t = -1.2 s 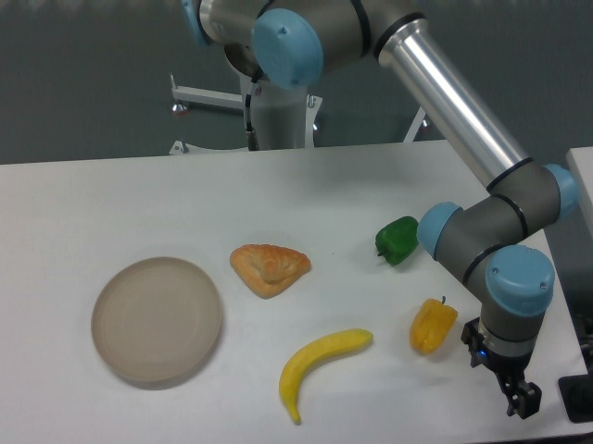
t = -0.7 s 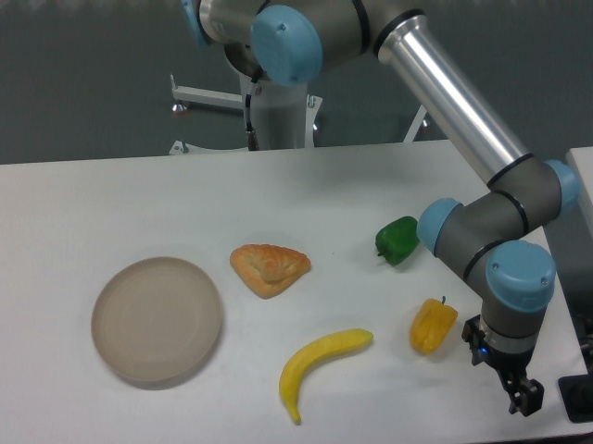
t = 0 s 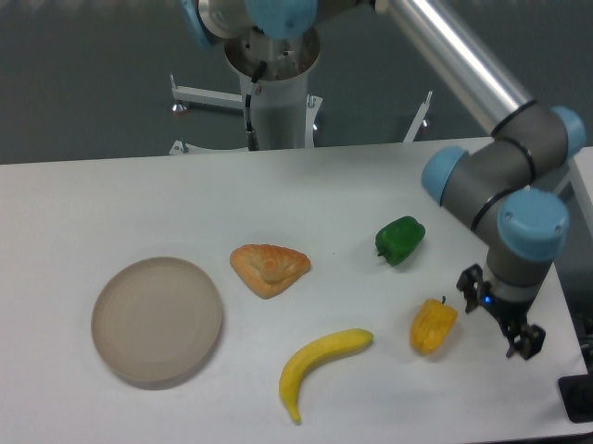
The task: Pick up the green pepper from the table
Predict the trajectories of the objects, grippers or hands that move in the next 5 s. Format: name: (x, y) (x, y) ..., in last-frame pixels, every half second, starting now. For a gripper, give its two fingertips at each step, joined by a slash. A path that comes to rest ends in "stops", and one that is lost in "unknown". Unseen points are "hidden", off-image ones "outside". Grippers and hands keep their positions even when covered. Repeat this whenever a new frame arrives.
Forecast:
green pepper: (399, 241) (399, 241) (399, 241) (399, 241) (399, 241) (399, 241) (401, 241) (402, 241) (434, 253) (453, 264) (464, 269)
gripper: (509, 356)/(471, 315) (490, 283)/(453, 246) (443, 248)/(411, 212) (434, 246)/(403, 210) (432, 244)/(400, 210) (424, 244)/(391, 211) (422, 245)/(393, 216) (418, 241)/(402, 226) (446, 253)/(431, 238) (482, 269)/(465, 253) (484, 270)/(467, 253)

